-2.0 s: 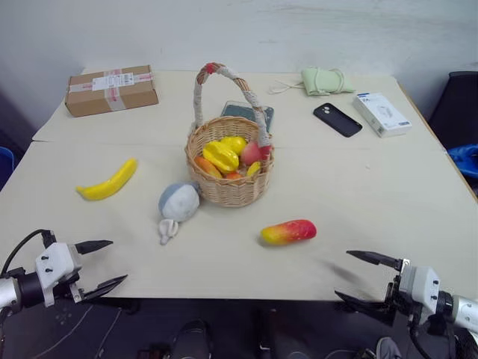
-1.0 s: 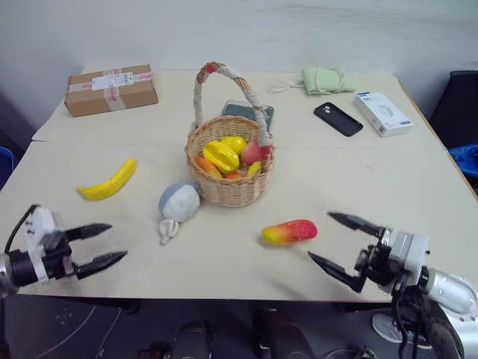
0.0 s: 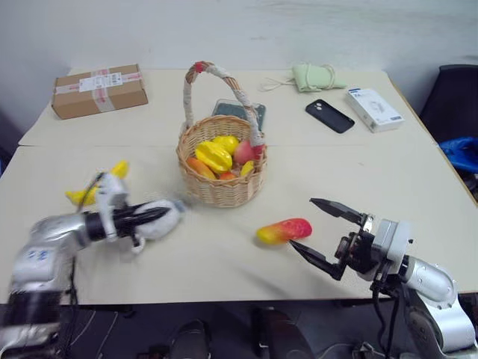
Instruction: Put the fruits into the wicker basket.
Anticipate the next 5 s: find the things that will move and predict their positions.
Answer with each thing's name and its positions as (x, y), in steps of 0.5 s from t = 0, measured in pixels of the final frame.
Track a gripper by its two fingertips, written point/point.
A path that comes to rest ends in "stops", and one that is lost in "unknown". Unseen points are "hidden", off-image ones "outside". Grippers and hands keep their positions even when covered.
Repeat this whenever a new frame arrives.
grey and white plush toy: (157, 221) (1, 236) (7, 227) (10, 223) (9, 223) (12, 220) (15, 217) (15, 219) hidden (18, 221) (11, 225)
yellow banana: (100, 188) (111, 183) (107, 184) (107, 184) (119, 174) (157, 147) (215, 112) (235, 143) (239, 167) stops
wicker basket: (222, 161) (232, 160) (231, 162) (230, 161) (229, 161) (232, 160) (235, 159) (232, 159) stops
left gripper: (163, 202)/(171, 209) outside (0, 215)/(7, 234) outside (113, 161)/(128, 183) (152, 146)/(163, 165) (211, 121)/(220, 137) (215, 139)/(225, 157) (158, 163)/(167, 197) (167, 225)/(173, 263) (186, 224)/(190, 262)
right gripper: (310, 199)/(289, 239) (295, 165)/(270, 210) (289, 172)/(267, 213) (297, 185)/(276, 225) (300, 191)/(280, 231) (307, 189)/(287, 228) (315, 186)/(294, 224) (337, 188)/(309, 223) (386, 216)/(359, 246) (370, 247)/(351, 279) (300, 208)/(297, 242)

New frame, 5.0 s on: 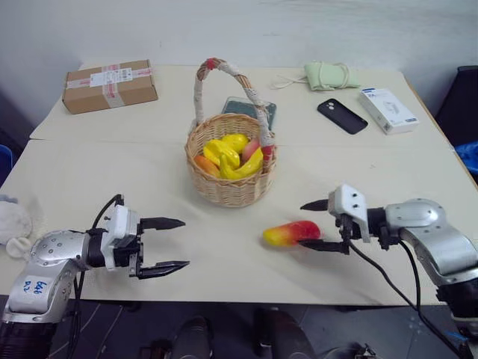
grey and white plush toy: (11, 225) (11, 225) (3, 234) (3, 233) (2, 232) (2, 232) (2, 232) (5, 229) (10, 223) (6, 230) (9, 226)
yellow banana: (241, 167) (238, 167) (229, 168) (229, 167) (229, 166) (229, 165) (229, 165) (264, 162) (354, 155) (416, 165) (417, 166)
red and yellow mango: (291, 233) (281, 229) (215, 157) (208, 138) (212, 140) (214, 141) (214, 141) (254, 135) (353, 120) (431, 139) (434, 145)
wicker basket: (231, 160) (229, 159) (219, 159) (221, 159) (223, 159) (224, 159) (222, 159) (259, 154) (353, 142) (413, 156) (415, 159)
left gripper: (186, 224)/(190, 262) (193, 229)/(196, 270) (171, 197)/(185, 232) (167, 193)/(181, 225) (169, 189)/(183, 220) (158, 185)/(170, 215) (161, 181)/(174, 209) (173, 187)/(184, 216) (191, 192)/(198, 223) (201, 179)/(207, 211) (182, 179)/(193, 209)
right gripper: (300, 208)/(297, 242) (288, 222)/(285, 245) (228, 168)/(214, 185) (223, 156)/(209, 173) (234, 165)/(222, 188) (314, 169)/(298, 198) (269, 128)/(259, 154) (292, 134)/(285, 147) (400, 137)/(390, 139) (458, 150)/(449, 156) (452, 177)/(440, 196)

